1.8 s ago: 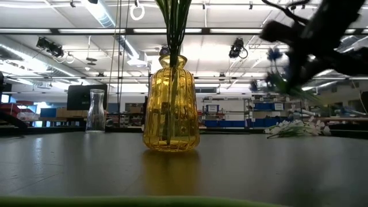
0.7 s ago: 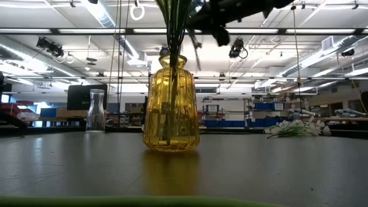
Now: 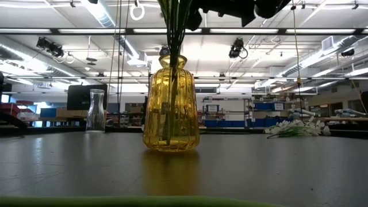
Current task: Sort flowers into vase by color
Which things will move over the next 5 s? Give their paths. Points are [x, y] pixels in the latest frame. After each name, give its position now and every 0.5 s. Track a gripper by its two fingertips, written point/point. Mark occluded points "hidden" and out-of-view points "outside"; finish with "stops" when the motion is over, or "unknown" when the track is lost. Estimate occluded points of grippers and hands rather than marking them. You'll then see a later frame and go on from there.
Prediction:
bunch of small blue flowers: [177, 15] [171, 21] [171, 21] [170, 21] [168, 22] [168, 25] [170, 29] [173, 33] [173, 32] stops
flower bunch with thin green stems: [174, 47] [175, 47] [174, 47] [173, 47] [172, 47] [175, 48] [181, 49] [186, 49] stops

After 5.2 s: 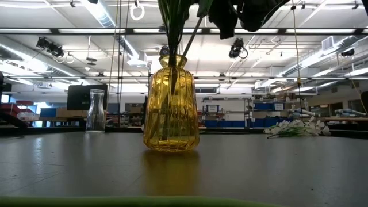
bunch of small blue flowers: [175, 32] [177, 36] [179, 42] stops
flower with long thick green stem: [138, 202] [138, 202] [138, 202] [138, 202] [138, 202] [138, 202] [138, 202] [138, 202] [138, 202] [193, 200] [247, 199]
robot's right gripper: outside outside outside [171, 9]/[171, 28] [216, 46]/[223, 56] [260, 72]/[273, 85] [272, 87]/[279, 107] [286, 116]/[274, 136] [224, 140]/[200, 137] outside/[236, 199] [244, 73]/[244, 74]

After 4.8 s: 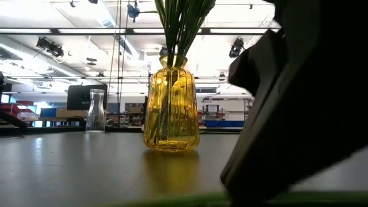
robot's right gripper: [245, 173]/[243, 172] outside outside outside outside outside [172, 4]/[172, 4] outside outside outside [176, 2]/[175, 10]

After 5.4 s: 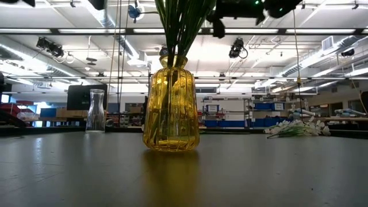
yellow ribbed glass vase: [171, 106] [171, 106] [172, 106] [177, 103] [174, 103] [166, 104] stops
bunch of small blue flowers: [181, 45] [181, 45] [182, 45] [194, 44] [190, 44] [175, 44] stops
flower bunch with thin green stems: [184, 48] [184, 48] [185, 48] [195, 47] [191, 46] [177, 46] stops
flower with long thick green stem: hidden [151, 26] [154, 31] [166, 39] [165, 44] [154, 47] [154, 49] [157, 50] stops
robot's right gripper: [193, 1]/[193, 8] [206, 5]/[207, 12] [205, 6]/[206, 13] [203, 3]/[204, 10] outside/[203, 6] outside/[201, 2] outside outside outside outside outside

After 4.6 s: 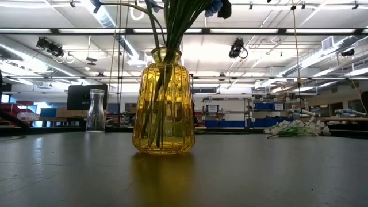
bunch of white flowers: [297, 129] [297, 129] [297, 129] [297, 129] [297, 129] [297, 129] [297, 129] [287, 122] [257, 97] [215, 40] [194, 14]
robot's left gripper: outside outside outside [134, 2]/outside [124, 16]/outside [113, 46]/[115, 36] [117, 55]/[120, 46] [117, 55]/[120, 47] [128, 44]/[132, 36] [140, 31]/[143, 20] [152, 20]/[155, 2]
robot's right gripper: outside outside outside/[195, 6] [196, 4]/[200, 24] [227, 62]/[241, 71] [265, 103]/[283, 108] [277, 127]/[297, 131] [283, 133]/[292, 135] [249, 99]/[250, 100] [214, 41]/[214, 41] [191, 5]/[192, 6]

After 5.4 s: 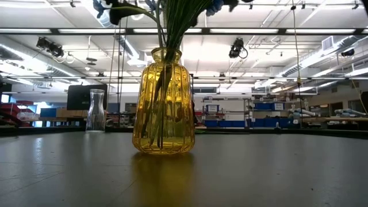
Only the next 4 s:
bunch of white flowers: [171, 12] [136, 14] [130, 22] [124, 30] [113, 31] [108, 27] [106, 22] [104, 21] [102, 21]
robot's left gripper: [145, 11]/outside [126, 2]/outside [106, 9]/outside [100, 14]/outside [101, 18]/[105, 4] [101, 19]/[108, 7] [115, 12]/[118, 4] [115, 10]/[116, 9] [109, 4]/[110, 4]
robot's right gripper: outside outside [120, 29]/[121, 29] [121, 39]/[121, 39] [117, 36]/[117, 36] [110, 17]/[111, 17] [110, 15]/[110, 16] [114, 11]/[117, 20] [144, 7]/[145, 17]

